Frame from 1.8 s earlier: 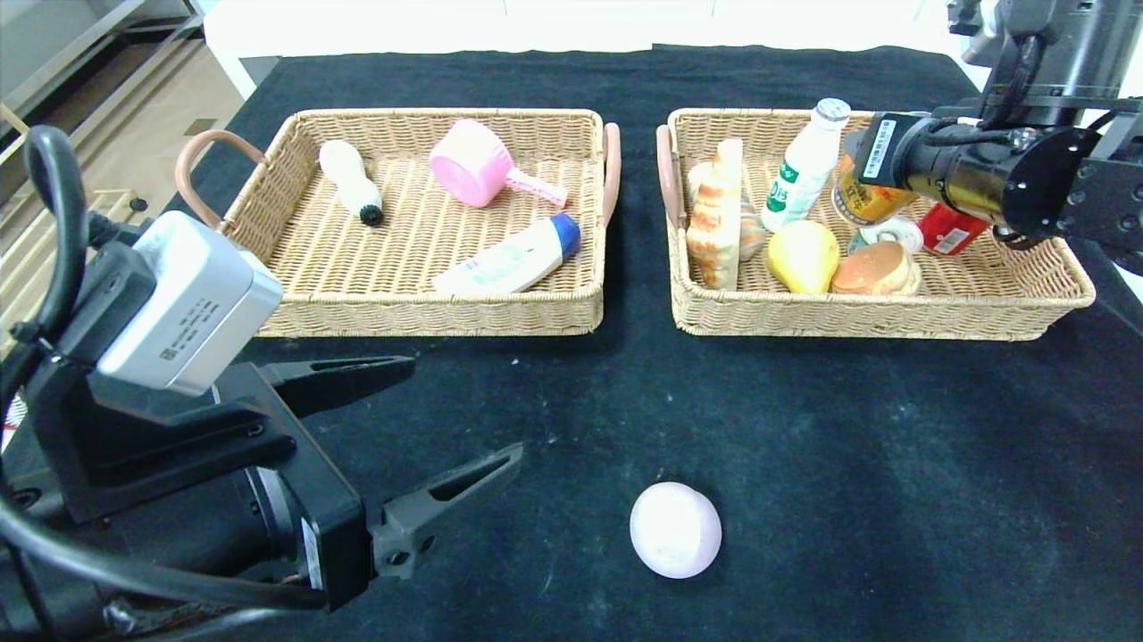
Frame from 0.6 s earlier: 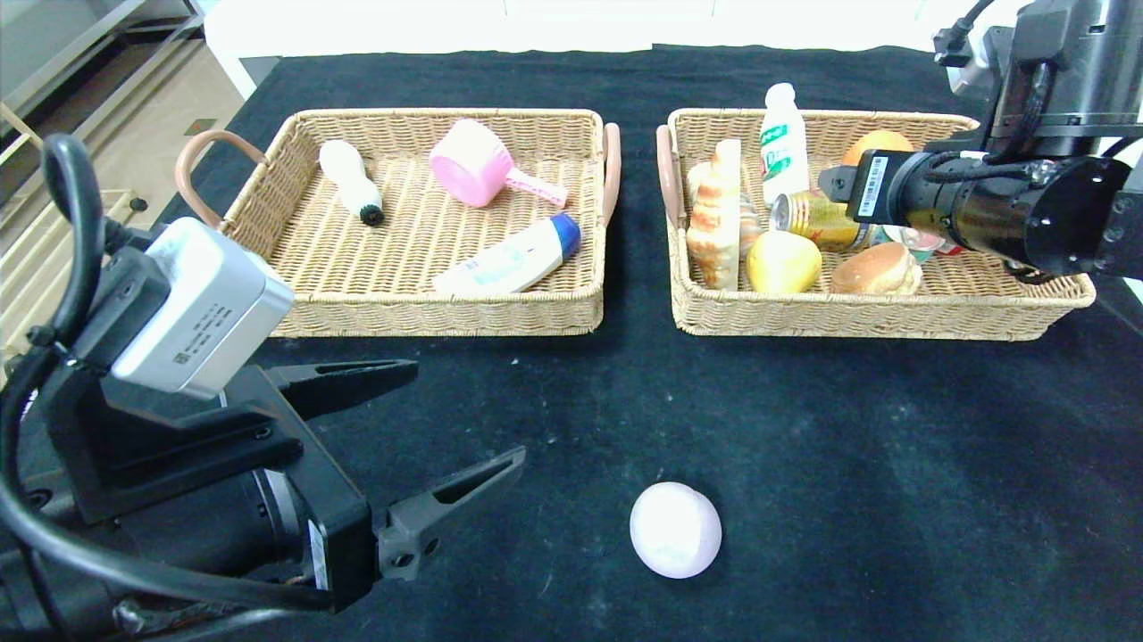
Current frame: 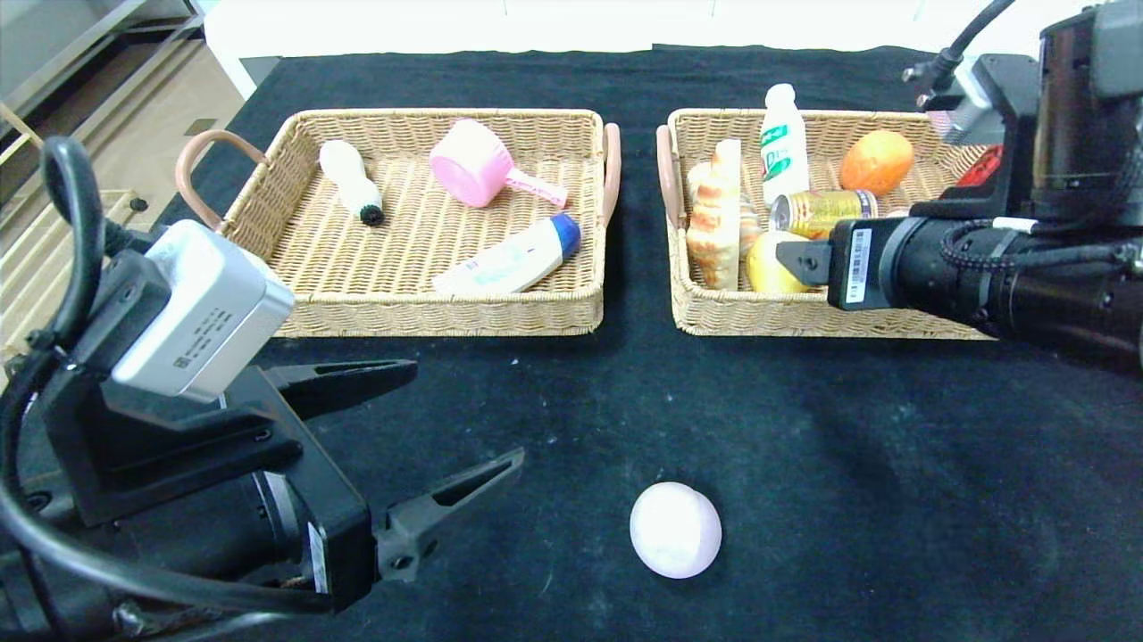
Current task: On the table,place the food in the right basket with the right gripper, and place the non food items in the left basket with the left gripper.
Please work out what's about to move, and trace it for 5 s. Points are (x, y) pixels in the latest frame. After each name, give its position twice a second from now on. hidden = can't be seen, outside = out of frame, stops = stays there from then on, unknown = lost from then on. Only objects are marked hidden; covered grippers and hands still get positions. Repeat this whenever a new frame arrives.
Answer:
pale purple bun: (675, 530) (675, 530) (675, 530) (675, 530) (675, 530) (675, 529) (674, 520) (673, 511) (710, 467) (750, 421) (789, 374)
robot's left gripper: (435, 418) (430, 416) (418, 410) stops
robot's right gripper: (853, 253) (784, 363) (731, 455) (694, 509) (683, 517) (680, 519) (678, 525) (678, 526) (678, 527) (698, 495) (794, 378)

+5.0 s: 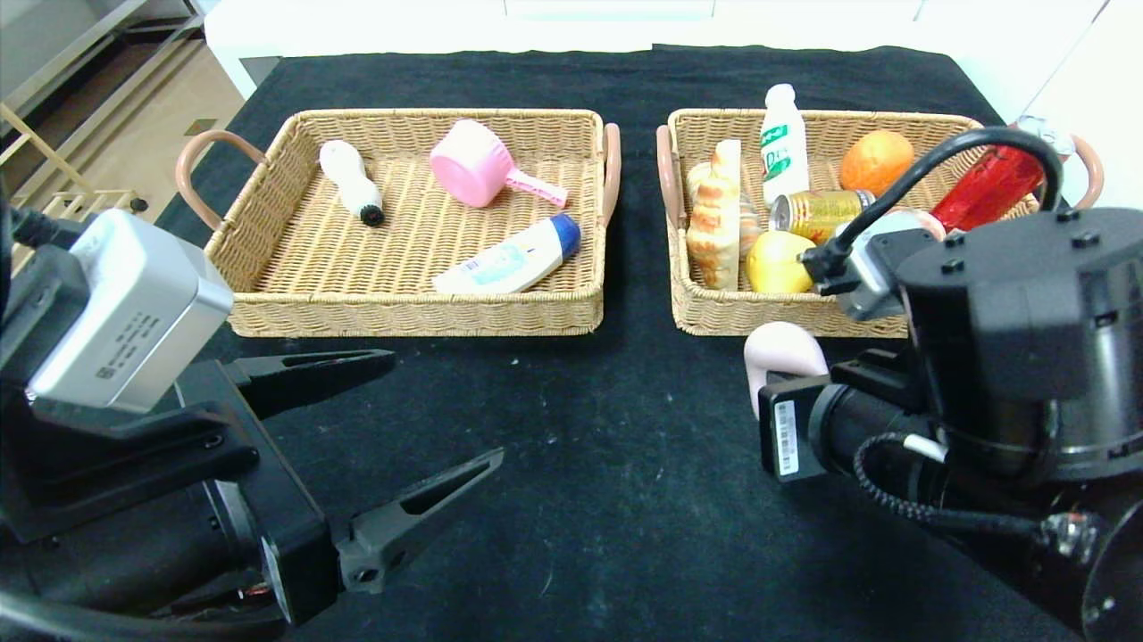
pale purple bun: (789, 374) (885, 269) (948, 202) (948, 203) (936, 226) (981, 273) stops
robot's left gripper: (412, 415) (415, 418) (416, 421) (415, 421) (410, 413) (407, 412) (343, 371) (145, 419) outside outside outside
robot's right gripper: (794, 378) (896, 256) (956, 202) (948, 198) (945, 204) (952, 203) (1002, 218) outside outside stops

